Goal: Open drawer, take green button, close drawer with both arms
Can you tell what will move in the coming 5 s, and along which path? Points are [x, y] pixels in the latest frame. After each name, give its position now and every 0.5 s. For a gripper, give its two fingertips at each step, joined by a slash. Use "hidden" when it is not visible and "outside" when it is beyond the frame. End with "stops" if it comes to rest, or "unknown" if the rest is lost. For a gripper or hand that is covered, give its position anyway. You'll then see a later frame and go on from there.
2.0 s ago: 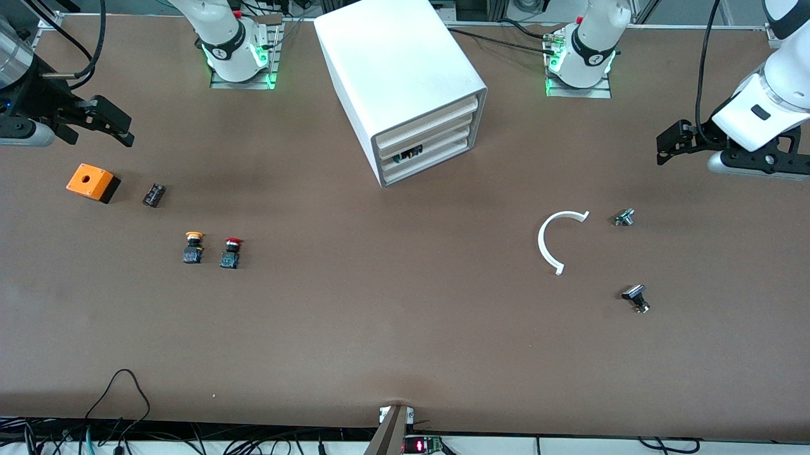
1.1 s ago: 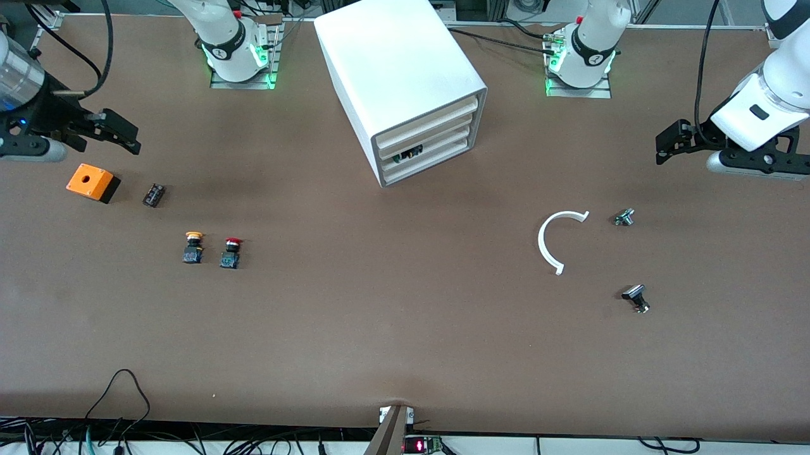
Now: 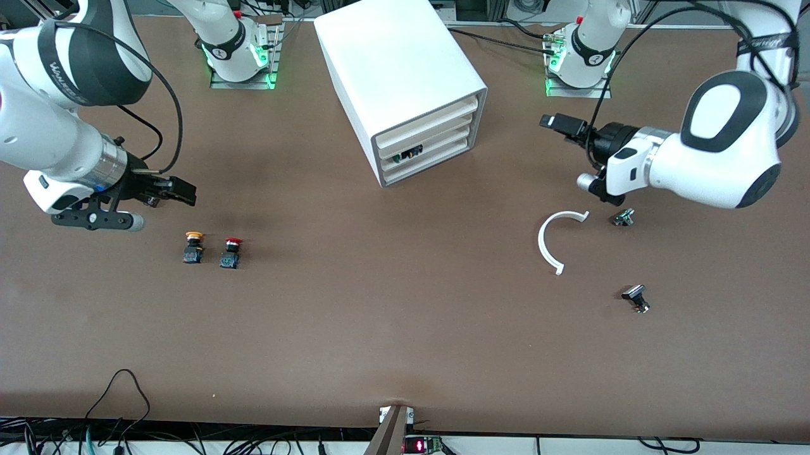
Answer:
robot's left gripper: [541, 122]/[564, 137] [511, 158]/[523, 181] [505, 156]/[511, 178] [488, 137]/[493, 158] [479, 133]/[483, 153] [462, 132]/[466, 152] [460, 138]/[462, 160] [444, 143]/[445, 154] [444, 140]/[446, 152] [443, 141]/[444, 148] [443, 142]/[443, 145]
robot's right gripper: [148, 199]/[191, 202] [160, 217]/[201, 221] [179, 221]/[218, 227] [202, 220]/[240, 227] [218, 220]/[255, 228] [223, 220]/[261, 229] [226, 220]/[264, 229] [248, 218]/[285, 230] [259, 217]/[295, 232] [267, 218]/[303, 234] [276, 219]/[311, 237]

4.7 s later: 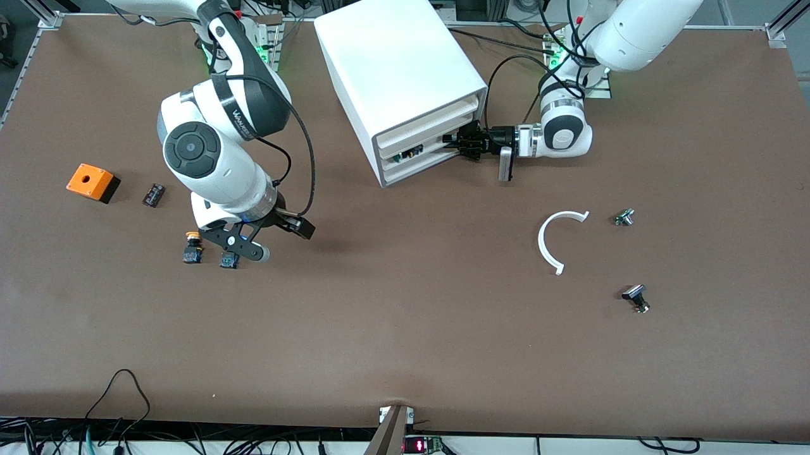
green push button: [408, 154] [410, 160] [412, 165] [414, 170] [420, 188] [425, 197] [429, 205] stops
white drawer: [413, 129] [415, 133] [417, 138] [419, 143] [426, 157] [431, 165] [435, 172] stops
robot's left gripper: [443, 140]/[443, 146] [443, 142]/[443, 145] [442, 144]/[442, 147] [449, 162]/[450, 165] [457, 180]/[458, 182] [464, 194]/[464, 196] [472, 204]/[474, 214] [488, 212]/[494, 229] [513, 218]/[528, 232] [545, 215]/[578, 218] [548, 220]/[584, 213]
robot's right gripper: [268, 218]/[304, 234] [279, 219]/[313, 239] [294, 220]/[326, 243] [308, 222]/[337, 249] [347, 215]/[371, 245] [392, 200]/[411, 232] [409, 196]/[427, 226] [423, 190]/[441, 219] [423, 190]/[440, 218] [431, 195]/[440, 209] [434, 196]/[441, 208]

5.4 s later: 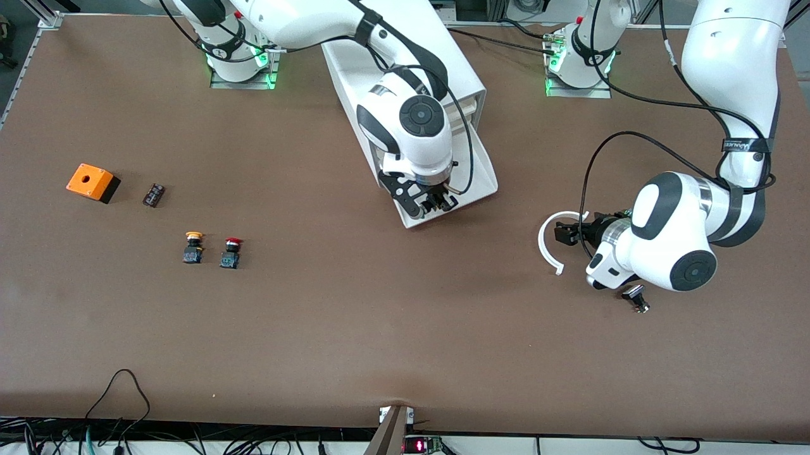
green push button: [433, 202] [368, 229] [308, 242] [271, 266] [262, 270] stops
white drawer: [435, 173] [435, 173] [435, 173] [435, 173] [433, 167] [418, 140] [414, 132] stops
robot's left gripper: [559, 225]/[594, 216] [541, 221]/[575, 214] [477, 226]/[509, 215] [467, 227]/[497, 215] [453, 206]/[482, 194] [436, 180]/[464, 168] [426, 162]/[455, 151] [425, 159]/[453, 148] [425, 159]/[454, 148] [490, 197]/[527, 185] [570, 206]/[615, 206]
robot's right gripper: [431, 194]/[441, 205] [366, 213]/[380, 223] [299, 224]/[316, 228] [262, 253]/[278, 253] [252, 259]/[267, 258] [254, 255]/[268, 255] [237, 259]/[265, 259] [208, 261]/[245, 262] [183, 245]/[224, 243] [138, 206]/[182, 204] [113, 164]/[160, 165]

